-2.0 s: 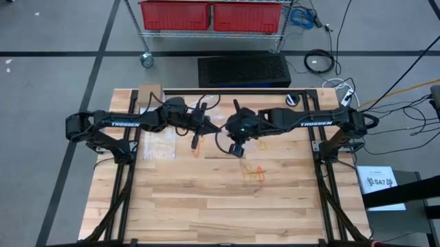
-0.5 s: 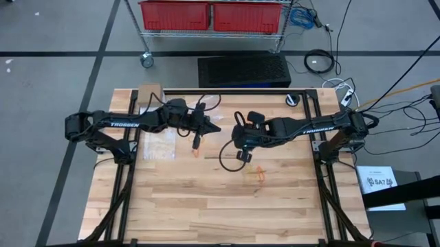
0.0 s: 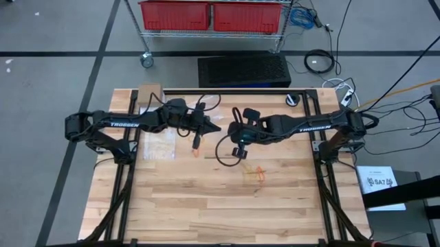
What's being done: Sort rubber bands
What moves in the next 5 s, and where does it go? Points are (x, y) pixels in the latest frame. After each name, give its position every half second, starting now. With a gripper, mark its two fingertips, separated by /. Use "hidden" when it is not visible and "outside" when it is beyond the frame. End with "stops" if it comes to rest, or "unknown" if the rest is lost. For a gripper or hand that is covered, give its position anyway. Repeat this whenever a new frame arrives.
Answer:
robot's right gripper: (234, 132)/(234, 132) (229, 134)/(229, 134) (229, 132)/(229, 132) (226, 134)/(226, 133) (224, 137)/(225, 133) (219, 136)/(219, 136) (219, 140)/(222, 132) (223, 139)/(226, 130) (236, 134)/(240, 125) (256, 142)/(262, 135) (257, 139)/(262, 135)

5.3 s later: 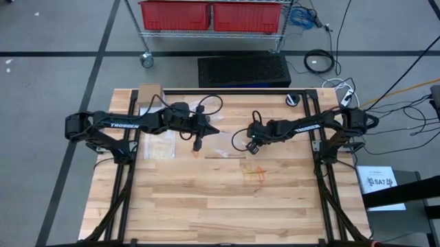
clear plastic zip bag: (211, 128) (213, 126) (215, 123) (216, 120) (215, 117) (215, 116) (214, 117) stops
robot's left gripper: (218, 132)/(218, 132) (218, 132)/(218, 132) (219, 130)/(219, 130) (221, 124)/(221, 124) stops
robot's right gripper: (255, 139)/(256, 139) (249, 128)/(249, 128) (242, 119)/(242, 119) (242, 114)/(242, 114) (238, 114)/(238, 114) (239, 109)/(239, 109) (234, 116)/(234, 116) (234, 122)/(234, 122) (233, 125)/(233, 125) (233, 123)/(233, 123) (234, 130)/(237, 126)

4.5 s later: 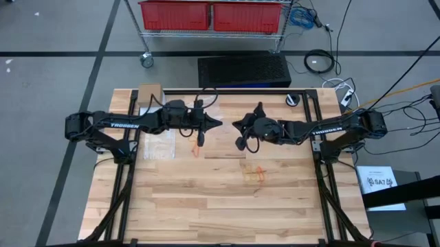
robot's left gripper: (222, 124)/(222, 124) (222, 122)/(222, 122) (221, 120)/(221, 120) (221, 117)/(221, 117) (221, 118)/(221, 118) (221, 118)/(221, 118) (221, 119)/(221, 119) (221, 117)/(221, 117) (219, 115)/(219, 115) (223, 122)/(223, 122) (222, 120)/(222, 120)
robot's right gripper: (233, 123)/(233, 123) (234, 130)/(237, 126) (235, 125)/(238, 119) (253, 132)/(256, 126) (248, 130)/(251, 125) (246, 121)/(246, 121) (245, 115)/(245, 114) (246, 116)/(246, 115) (244, 126)/(244, 126) (242, 127)/(242, 127) (242, 129)/(243, 127)

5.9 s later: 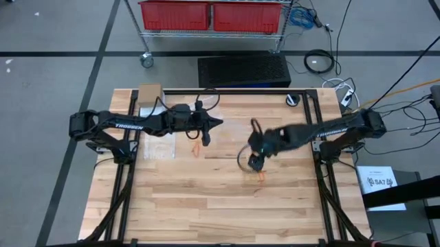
robot's right gripper: (249, 159)/(255, 150) (245, 175)/(251, 167) (248, 169)/(249, 168) (240, 151)/(240, 151) (238, 117)/(238, 117) (236, 116)/(236, 116) (233, 124)/(233, 124) (233, 122)/(233, 122) (236, 115)/(236, 115) stops

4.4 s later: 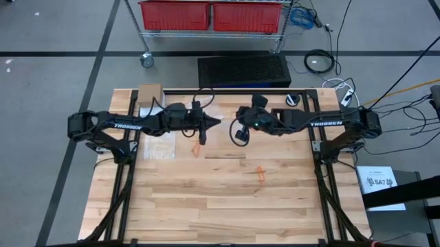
clear plastic zip bag: (215, 118) (215, 117) (215, 116) (215, 116) (216, 117) (215, 116) (214, 117) (211, 114) (206, 110) stops
yellow rubber band: hidden hidden hidden hidden hidden hidden (226, 127) (218, 119) (209, 112) stops
robot's left gripper: (220, 122)/(220, 122) (221, 120)/(221, 120) (221, 117)/(221, 117) (221, 120)/(221, 120) (221, 121)/(221, 121) (221, 120)/(221, 120) (217, 119)/(217, 119) (211, 110)/(211, 110) (195, 96)/(195, 96) stops
robot's right gripper: (237, 113)/(237, 113) (237, 112)/(237, 112) (236, 116)/(236, 116) (233, 123)/(233, 123) (232, 127)/(234, 123) (234, 127)/(237, 119) (247, 133)/(249, 125) (240, 144)/(242, 138) (211, 144)/(214, 137) (201, 143)/(204, 134) (203, 137)/(204, 136)

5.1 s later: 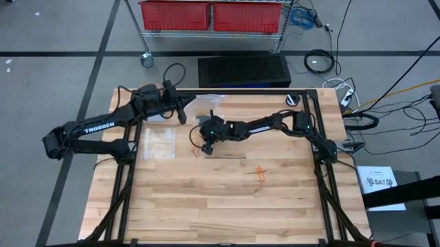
yellow rubber band: (196, 139) (199, 134) (206, 117) (214, 99) (215, 95) (216, 104) (216, 112) (215, 119) (213, 121) (211, 121) (210, 122)
robot's left gripper: (195, 97)/(195, 97) (195, 97)/(195, 97) (196, 99)/(196, 99) (200, 107)/(200, 107) (202, 108)/(202, 108) (202, 107)/(202, 107) (203, 110)/(203, 110) (203, 110)/(203, 110) (203, 111)/(203, 111) (207, 115)/(207, 115) (200, 114)/(200, 114)
robot's right gripper: (204, 136)/(204, 136) (206, 135)/(206, 135) (211, 114)/(211, 114) (219, 96)/(219, 96) (219, 93)/(219, 93) (222, 101)/(222, 101) (219, 109)/(219, 109) (215, 118)/(215, 118) (215, 118)/(216, 113) (228, 115)/(230, 109) (237, 125)/(239, 120)

